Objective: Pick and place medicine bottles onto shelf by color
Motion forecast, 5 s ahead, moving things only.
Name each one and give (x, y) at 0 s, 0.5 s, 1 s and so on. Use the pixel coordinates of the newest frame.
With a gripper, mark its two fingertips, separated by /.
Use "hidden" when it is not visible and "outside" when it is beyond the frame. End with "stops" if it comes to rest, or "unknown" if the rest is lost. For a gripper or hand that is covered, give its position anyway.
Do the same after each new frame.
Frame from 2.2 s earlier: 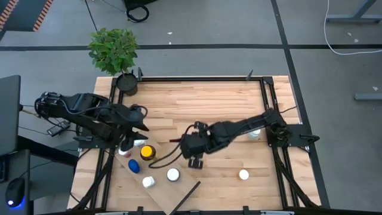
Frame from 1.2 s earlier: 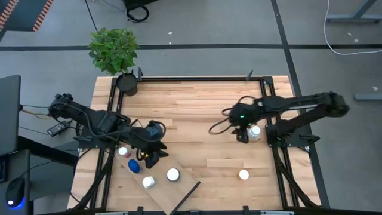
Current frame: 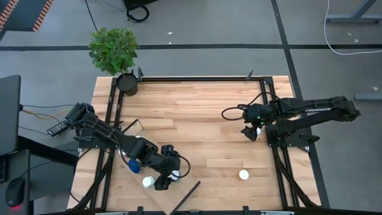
robot's left gripper: (177, 166)/(175, 181) (176, 167)/(173, 183) (176, 166)/(176, 181) (175, 170)/(175, 182) (170, 170)/(170, 182) (165, 167)/(165, 178) (164, 163)/(164, 175) (166, 157)/(166, 169) (166, 156)/(166, 169) (165, 156)/(165, 172) (168, 158)/(167, 174)

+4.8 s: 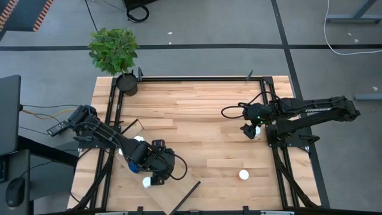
robot's left gripper: (166, 156)/(166, 172) (169, 160)/(169, 176) (173, 156)/(173, 172) (185, 139)/(185, 156) (183, 127)/(183, 143) (182, 128)/(182, 142) (181, 128)/(181, 141) (180, 128)/(182, 138) (184, 130)/(187, 139) (176, 128)/(179, 137) (166, 119)/(167, 128)
robot's right gripper: (240, 129)/(245, 120) (240, 129)/(245, 120) (246, 128)/(252, 121) (250, 131)/(259, 126) (250, 137)/(261, 133) (249, 135)/(259, 131) (250, 134)/(258, 130) (245, 135)/(252, 131) (232, 137)/(237, 133) (206, 144)/(210, 137) (201, 148)/(206, 142)

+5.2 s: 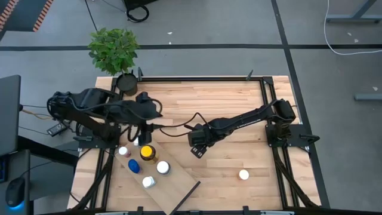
white medicine bottle: hidden (202, 144) hidden (202, 144) (202, 144) (202, 144) (202, 144) (202, 144) hidden (194, 149) (186, 162)
robot's left gripper: (163, 117)/(164, 126) (157, 115)/(158, 125) (157, 115)/(157, 125) (163, 114)/(163, 123) (190, 128)/(188, 139) (204, 136)/(200, 148) (204, 133)/(200, 146) (206, 139)/(201, 152) (203, 142)/(200, 150) (197, 145)/(194, 153) (190, 154)/(185, 161)
robot's right gripper: (200, 148)/(206, 141) (195, 146)/(204, 137) (209, 154)/(219, 146) (226, 169)/(239, 163) (242, 181)/(256, 177) (248, 188)/(261, 182) (245, 186)/(258, 181) (243, 185)/(257, 180) (244, 185)/(257, 180) (244, 185)/(257, 180) (243, 182)/(256, 176)

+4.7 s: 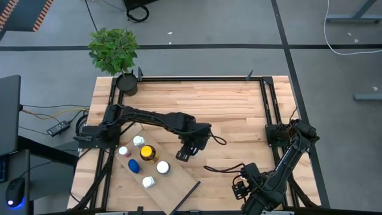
white medicine bottle: (194, 149) (181, 171) hidden hidden hidden hidden hidden hidden (167, 199) stops
robot's left gripper: (195, 146)/(192, 154) (184, 165)/(178, 173) (175, 182)/(168, 191) (168, 193)/(161, 202) (170, 193)/(162, 204) (166, 193)/(157, 205) (163, 187)/(154, 199) (175, 178)/(169, 192) (182, 162)/(176, 177) (183, 152)/(176, 167) (184, 144)/(178, 158)
robot's right gripper: (244, 185)/(257, 180) (243, 182)/(256, 175) (241, 181)/(253, 173) (241, 181)/(252, 173) (242, 183)/(253, 174) (242, 182)/(253, 174) (242, 182)/(253, 173) (245, 179)/(257, 173) (237, 185)/(249, 178) (242, 180)/(254, 175) (239, 177)/(250, 172)

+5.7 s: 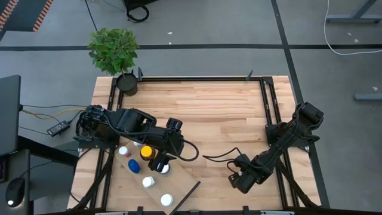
robot's left gripper: (182, 143)/(176, 157) (179, 139)/(173, 153) (176, 138)/(171, 152) (176, 134)/(170, 149) (174, 127)/(169, 141) (173, 126)/(169, 141) (173, 126)/(169, 141) (169, 125)/(165, 140) (163, 112)/(159, 123) (178, 109)/(176, 120) (190, 123)/(189, 133)
robot's right gripper: (238, 180)/(248, 175) (239, 180)/(246, 176) (220, 158)/(226, 155) (203, 140)/(209, 137) (191, 141)/(196, 136) (187, 143)/(192, 138) (185, 145)/(194, 136) (199, 141)/(204, 128) (200, 135)/(206, 122) (220, 135)/(225, 123) (241, 125)/(244, 116)

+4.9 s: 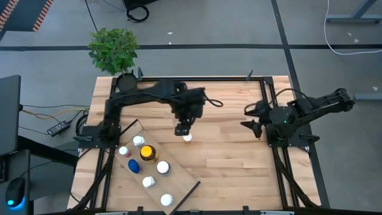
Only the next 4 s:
robot's left gripper: (189, 120)/(188, 130) (191, 134)/(189, 143) (190, 132)/(190, 141) (189, 131)/(188, 140) (189, 134)/(188, 143) (189, 134)/(188, 145) (190, 132)/(189, 146) (193, 132)/(192, 145) (187, 134)/(187, 147)
robot's right gripper: (240, 123)/(243, 115) (240, 130)/(242, 119) (231, 131)/(234, 122) (233, 141)/(234, 134) stops

